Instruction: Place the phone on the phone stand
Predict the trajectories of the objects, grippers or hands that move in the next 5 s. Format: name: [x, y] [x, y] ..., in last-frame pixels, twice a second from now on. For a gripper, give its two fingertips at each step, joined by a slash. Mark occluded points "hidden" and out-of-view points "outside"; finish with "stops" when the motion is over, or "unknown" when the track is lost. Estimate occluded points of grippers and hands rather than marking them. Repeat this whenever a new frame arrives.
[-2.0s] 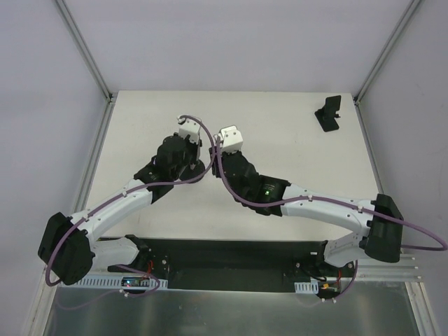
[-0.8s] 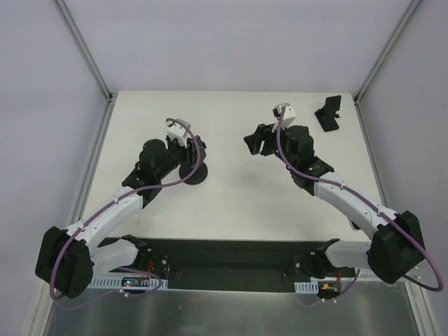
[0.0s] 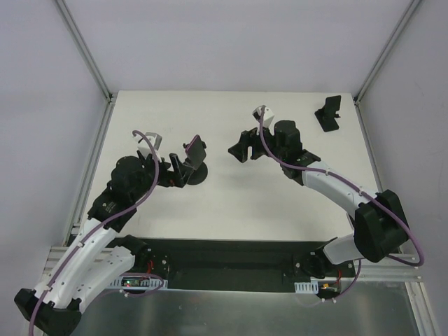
black round-base phone stand: [194, 164] [194, 164] [196, 163] [201, 165] [201, 165] [201, 165] [201, 165] [201, 165] [202, 162] [289, 141] [326, 148]
purple-edged phone: [195, 151] [196, 152] [198, 153] [202, 155] [201, 155] [199, 155] [197, 154] [195, 154] [195, 150] [290, 125] [333, 131]
robot's left gripper: [171, 163]/[192, 167] [182, 143]/[195, 147] [197, 145]/[198, 145] [200, 144]/[206, 151] [164, 132]/[189, 145] [127, 132]/[158, 137] [127, 133]/[158, 137] [127, 133]/[157, 137] [126, 133]/[157, 137] [128, 133]/[158, 137] [137, 134]/[166, 140]
robot's right gripper: [229, 149]/[243, 141] [227, 152]/[240, 141] [226, 156]/[238, 144] [224, 158]/[237, 144] [207, 153]/[227, 139] [191, 156]/[212, 140] [187, 157]/[207, 140] [191, 155]/[207, 144] [193, 150]/[211, 140] [286, 123]/[306, 120] [331, 127]/[352, 128]

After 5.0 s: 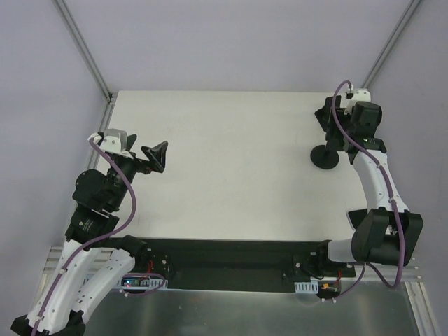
robot's left gripper: [137, 134]/[167, 140] [138, 134]/[167, 141] [140, 134]/[169, 141] [142, 134]/[171, 141] [145, 133]/[174, 141] [147, 133]/[175, 141] [150, 134]/[178, 141] [153, 134]/[180, 141] stops
robot's right gripper: [332, 127]/[352, 128] [337, 126]/[357, 129] [337, 124]/[356, 128] [341, 113]/[368, 119] [313, 92]/[342, 96] [294, 104]/[312, 104] [320, 100]/[335, 103] [322, 102]/[336, 102] [327, 101]/[339, 101] [328, 105]/[333, 105] [329, 105]/[331, 105]

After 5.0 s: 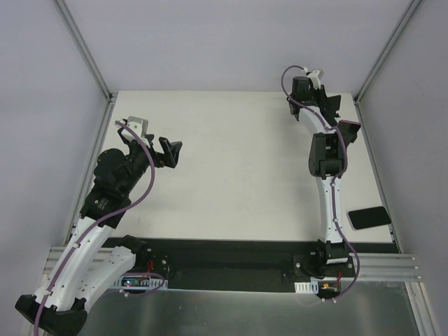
black folding phone stand: [328, 113] [310, 118] [273, 152] [254, 173] [254, 173] [254, 173] [251, 176] [247, 181] stops
robot's right gripper: [329, 105]/[331, 105] [311, 112]/[313, 111] [278, 140]/[278, 140] [246, 166]/[262, 163] [250, 167]/[270, 163] [273, 164]/[277, 164] [264, 166]/[266, 166] [256, 182]/[258, 182] [276, 177]/[295, 180] [342, 191]/[356, 212] [358, 199]/[368, 221]

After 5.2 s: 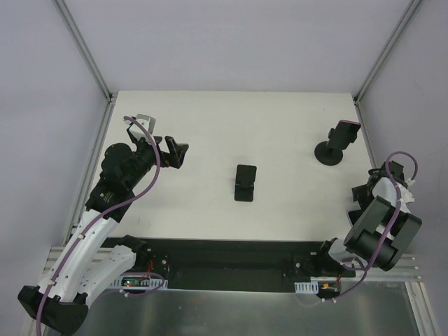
black phone with silver edge: [369, 218] [369, 218] [369, 217] [369, 215] [368, 214] [366, 211] [333, 206] [322, 203] [316, 202] stops
robot's right gripper: [356, 201]/[366, 223] [356, 208]/[366, 229] [356, 207]/[366, 228] [355, 205]/[364, 226] [354, 204]/[362, 226] [352, 206]/[359, 223] [319, 204]/[331, 218] [299, 203]/[315, 216] [305, 198]/[323, 214] [310, 200]/[318, 208] [308, 198]/[322, 208]

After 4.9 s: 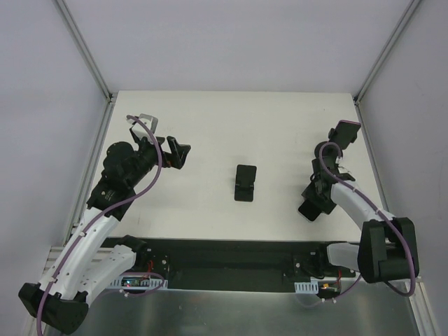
black phone with silver edge: [317, 202] [299, 188] [257, 176] [236, 177] [230, 173] [214, 161] [204, 154] [198, 149] [201, 147] [204, 146] [240, 152]
robot's left gripper: [165, 138]/[190, 145] [196, 146]/[212, 156] [228, 155]/[235, 161] [239, 175]/[240, 177] [234, 176]/[235, 176] [206, 161]/[207, 162] [196, 155]/[197, 156] [193, 153]/[194, 154] [193, 153]/[194, 154] [192, 150]/[199, 157] [195, 147]/[208, 162]
robot's right gripper: [309, 200]/[322, 209] [290, 189]/[307, 190] [256, 187]/[270, 174] [239, 192]/[250, 176] [237, 193]/[254, 172] [235, 183]/[260, 175] [211, 154]/[224, 164] [198, 142]/[204, 156] [197, 137]/[201, 153] [200, 135]/[203, 149] [234, 141]/[247, 148]

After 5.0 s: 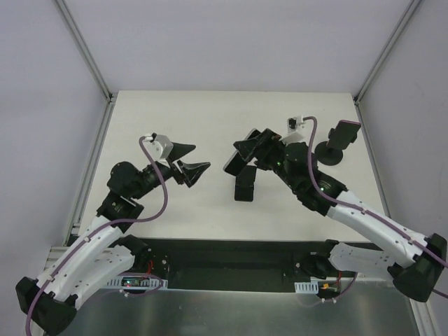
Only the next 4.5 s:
black folding phone stand: [245, 183] [245, 183] [245, 183] [260, 174] [280, 158] [292, 150] stops
black phone with silver edge: [242, 152] [303, 178] [313, 192] [325, 196] [343, 189] [347, 181] [321, 169] [301, 149] [295, 136] [293, 134]
robot's left gripper: [197, 146]/[210, 162] [227, 169]/[231, 174] [240, 172]/[243, 174] [259, 163]/[260, 164] [288, 140]/[289, 140] [294, 139]/[295, 139] [271, 140]/[281, 142] [254, 124]/[263, 128] stops
robot's right gripper: [236, 143]/[250, 148] [290, 171]/[311, 168] [301, 188]/[320, 183] [310, 191]/[330, 186] [342, 181]/[366, 184] [339, 174]/[365, 177] [315, 157]/[339, 158] [292, 147]/[311, 145] [288, 130]/[306, 128] [288, 129]/[307, 127]

